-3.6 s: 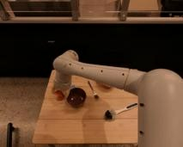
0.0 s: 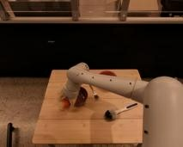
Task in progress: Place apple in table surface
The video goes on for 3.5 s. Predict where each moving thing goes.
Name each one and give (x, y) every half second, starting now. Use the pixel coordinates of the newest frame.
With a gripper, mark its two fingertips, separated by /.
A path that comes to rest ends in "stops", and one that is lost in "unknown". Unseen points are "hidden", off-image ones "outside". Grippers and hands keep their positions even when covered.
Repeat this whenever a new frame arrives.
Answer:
red apple: (66, 103) (66, 103) (67, 102) (66, 103) (64, 105) (63, 106) stops
robot's right gripper: (66, 103)/(64, 102) (66, 103)/(64, 101) (67, 102)/(65, 101) (66, 103)/(64, 102) (63, 105)/(61, 104) (63, 107)/(60, 106) (67, 109)/(55, 105) (69, 109)/(50, 103)

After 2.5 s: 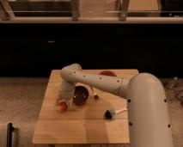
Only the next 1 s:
robot's right gripper: (63, 107)/(60, 106) (67, 109)/(55, 105) (69, 109)/(50, 103)

